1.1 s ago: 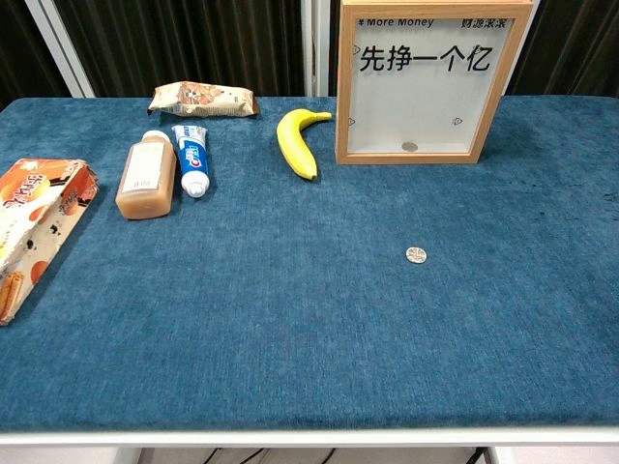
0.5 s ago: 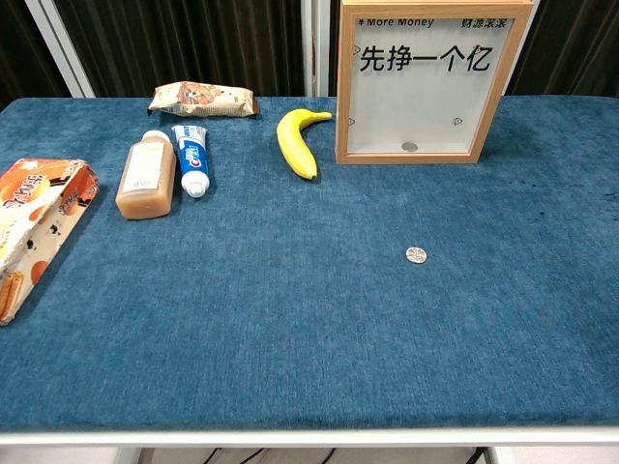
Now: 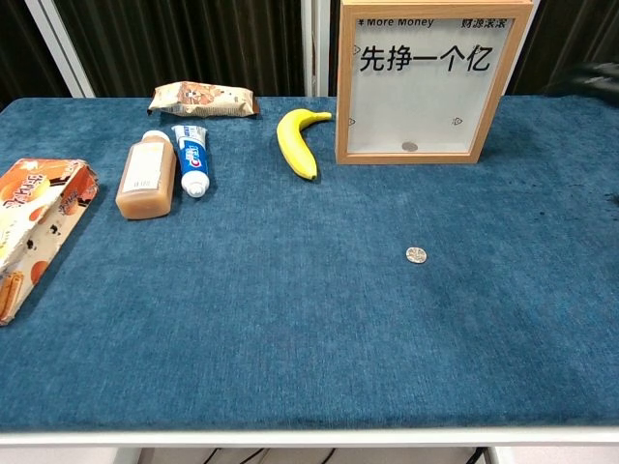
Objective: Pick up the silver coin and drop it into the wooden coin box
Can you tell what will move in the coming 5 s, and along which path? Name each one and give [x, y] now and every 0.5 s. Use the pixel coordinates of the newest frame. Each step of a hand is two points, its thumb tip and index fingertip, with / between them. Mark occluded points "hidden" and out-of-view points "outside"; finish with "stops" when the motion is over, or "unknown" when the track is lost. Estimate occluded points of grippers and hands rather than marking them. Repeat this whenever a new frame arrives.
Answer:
white and black robot hand: [611, 199]/[547, 91] [495, 241]/[427, 153] [472, 262]/[424, 208] [455, 264]/[424, 233] [446, 270]/[418, 241] [440, 268]/[415, 246] [436, 268]/[412, 249] [434, 265]/[413, 251] [430, 260]/[414, 247] [426, 258]/[408, 239] [424, 257]/[408, 240]

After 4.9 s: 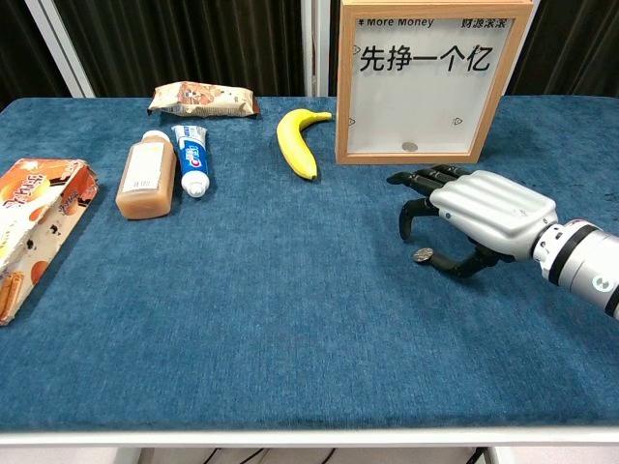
silver coin: [423, 254] [421, 254] [420, 253] [421, 251] [445, 102] hidden hidden hidden hidden hidden [422, 141]
white and black robot hand: [425, 257]/[405, 237] [423, 256]/[414, 250] [423, 254]/[417, 249] [424, 252]/[420, 246] [449, 106]/[444, 94] outside outside outside outside [461, 2]/[455, 0] outside

